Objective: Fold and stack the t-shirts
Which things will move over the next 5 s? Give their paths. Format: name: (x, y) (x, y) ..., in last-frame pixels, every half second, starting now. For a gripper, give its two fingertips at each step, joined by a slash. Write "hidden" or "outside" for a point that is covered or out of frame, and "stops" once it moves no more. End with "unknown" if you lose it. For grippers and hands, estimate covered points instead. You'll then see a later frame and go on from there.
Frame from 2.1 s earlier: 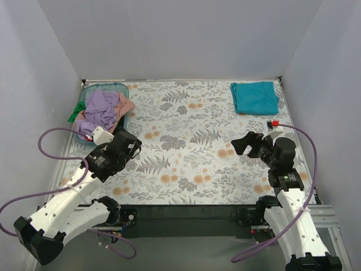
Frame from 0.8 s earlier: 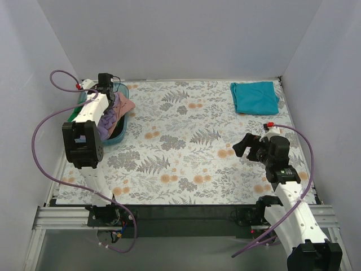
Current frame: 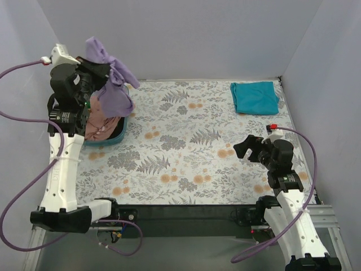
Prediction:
purple t-shirt: (113, 81) (188, 118) (204, 155) (204, 155) (204, 155) (204, 150) (194, 131) (194, 165) (201, 165) (199, 161) (199, 159)
robot's left gripper: (109, 66)/(110, 65) (166, 101)/(176, 97) (147, 148)/(162, 139) (153, 149)/(169, 140) (165, 143)/(168, 142) (162, 130)/(163, 129) (130, 102)/(131, 101) (88, 104)/(89, 104) (127, 128)/(137, 119) (134, 124)/(148, 112) (143, 156)/(158, 146)
robot's right gripper: (235, 145)/(250, 147) (242, 150)/(259, 154) (228, 161)/(244, 162) (226, 164)/(243, 168) (229, 158)/(240, 163) (237, 148)/(237, 148) (266, 118)/(266, 118) (302, 112)/(302, 112) (253, 127)/(264, 130) (238, 131)/(256, 135) (231, 155)/(248, 160)

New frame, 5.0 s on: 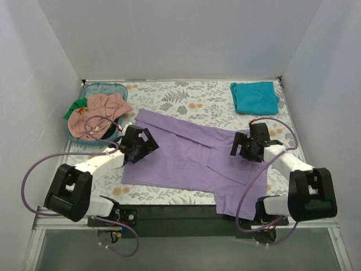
purple t-shirt: (199, 159) (205, 145) (205, 143) (205, 143) (205, 143) (205, 143) (205, 143) (205, 143) (204, 142) (204, 137) (204, 132)
robot's left gripper: (143, 156)/(158, 146) (146, 142)/(161, 132) (141, 146)/(156, 134) (127, 174)/(140, 159) (133, 166)/(137, 161) (135, 162)/(136, 161) (134, 160)/(135, 159) (134, 162)/(135, 161) (133, 164)/(134, 163) (131, 147)/(132, 146) (103, 98)/(104, 97)
robot's right gripper: (231, 154)/(248, 158) (230, 131)/(246, 134) (236, 135)/(254, 139) (244, 153)/(259, 162) (244, 160)/(259, 169) (245, 167)/(261, 179) (245, 177)/(261, 190) (240, 180)/(255, 193) (247, 178)/(248, 179) (257, 152)/(257, 152) (305, 95)/(305, 95)

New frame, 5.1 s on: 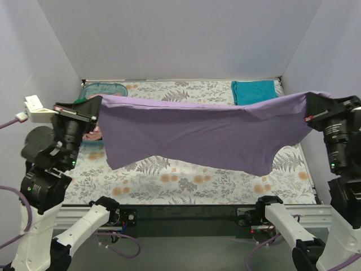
purple t-shirt: (204, 131) (200, 144) (199, 142) (193, 139) (195, 116) (205, 115) (196, 154) (191, 167) (190, 168) (191, 167) (189, 172)
robot's left gripper: (100, 95)/(100, 94) (51, 87)/(51, 86) (61, 85)/(61, 84) (113, 82)/(114, 80) (122, 78)/(123, 77) (119, 79)/(120, 78) (30, 86)/(30, 85) (85, 79)/(85, 78) (128, 114)/(129, 113) (133, 109)/(134, 108) (131, 113)/(132, 112)
robot's right gripper: (310, 92)/(310, 92) outside outside (280, 75)/(280, 75) (253, 66)/(253, 66) (270, 65)/(270, 65) outside (312, 76)/(312, 76) (250, 107)/(250, 107) (242, 105)/(242, 105) (246, 122)/(246, 122)

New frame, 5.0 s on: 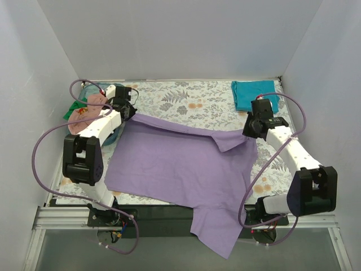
purple t-shirt: (189, 172) (188, 176) (186, 179) (186, 180) (186, 180) (187, 179) (191, 173) (202, 152) stops
robot's left gripper: (129, 114)/(130, 113) (125, 126)/(126, 126) (125, 133)/(125, 133) (121, 139)/(129, 133) (131, 127)/(142, 119) (133, 139)/(144, 132) (132, 140)/(142, 131) (138, 128)/(147, 118) (133, 131)/(143, 120) (130, 153)/(141, 143) (130, 151)/(141, 141)
robot's right gripper: (246, 133)/(246, 133) (244, 155)/(244, 155) (243, 172)/(243, 172) (233, 175)/(250, 182) (230, 156)/(248, 161) (229, 150)/(246, 155) (233, 140)/(248, 148) (238, 114)/(252, 121) (246, 126)/(262, 132) (250, 142)/(258, 146) (256, 143)/(256, 143)

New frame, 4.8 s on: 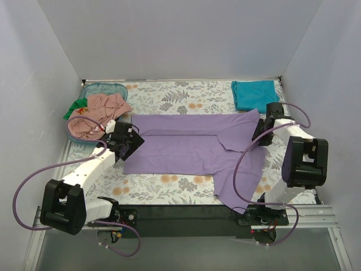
robot's left gripper: (130, 152)/(141, 142) (130, 151)/(141, 141) (131, 151)/(142, 141) (131, 151)/(142, 141) (130, 152)/(142, 141) (129, 156)/(142, 143) (128, 161)/(141, 147) (127, 161)/(140, 147) (127, 164)/(139, 149) (124, 174)/(135, 158) (124, 178)/(131, 167)
robot's right gripper: (253, 142)/(259, 144) (256, 144)/(256, 144) (252, 150)/(252, 150) (251, 151)/(258, 154) (227, 141)/(240, 141) (222, 152)/(230, 150) (226, 152)/(228, 152) (224, 148)/(224, 148) (213, 153)/(223, 151) (219, 166)/(238, 164) (219, 192)/(237, 187)

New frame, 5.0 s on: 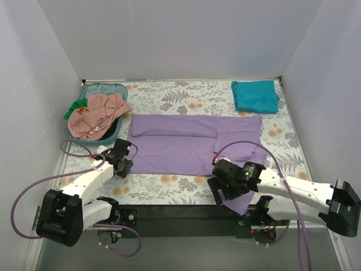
purple t-shirt: (203, 151) (203, 151) (203, 151) (203, 151) (202, 149) (200, 144) (197, 139) (196, 136) stops
robot's left gripper: (126, 172)/(129, 168) (128, 168)/(128, 167) (127, 169)/(128, 168) (128, 170)/(128, 169) (129, 160)/(130, 159) (131, 152)/(132, 151) (129, 143)/(129, 142) (126, 142)/(126, 141) (123, 142)/(123, 141) (122, 146)/(129, 131) (130, 140)/(142, 124)
robot's right gripper: (217, 202)/(235, 195) (221, 211)/(235, 203) (223, 205)/(235, 200) (230, 204)/(233, 203) (229, 186)/(229, 186) (231, 158)/(231, 158) (233, 136)/(233, 136) (232, 124)/(232, 124) (236, 122)/(236, 122) (231, 117)/(235, 116) (226, 125)/(245, 123)

